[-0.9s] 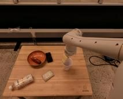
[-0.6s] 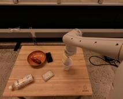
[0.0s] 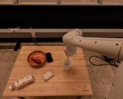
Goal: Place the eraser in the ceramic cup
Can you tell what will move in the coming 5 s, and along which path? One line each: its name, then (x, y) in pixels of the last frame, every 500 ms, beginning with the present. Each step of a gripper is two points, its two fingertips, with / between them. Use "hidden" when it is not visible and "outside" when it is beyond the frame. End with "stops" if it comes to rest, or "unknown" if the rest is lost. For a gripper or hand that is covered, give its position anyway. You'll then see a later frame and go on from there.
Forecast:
robot's right gripper: (63, 63)/(73, 55) (63, 63)/(73, 55) (63, 63)/(73, 55) (63, 63)/(73, 55) (55, 66)/(61, 55) (48, 73)/(51, 59) (45, 80)/(46, 66) (41, 84)/(42, 70) (42, 85)/(43, 71) (43, 83)/(44, 73) (44, 77)/(44, 76)

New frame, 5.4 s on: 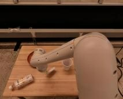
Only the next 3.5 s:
white rectangular eraser: (50, 71) (53, 63) (58, 58) (62, 57) (64, 60) (65, 62) (66, 63) (66, 63)
robot's right gripper: (44, 73)/(44, 73) (47, 64)/(47, 63) (52, 56)/(52, 55) (57, 55)/(58, 55) (58, 59)/(59, 58) (56, 64)/(61, 57) (57, 63)/(66, 54) (59, 61)/(67, 53)

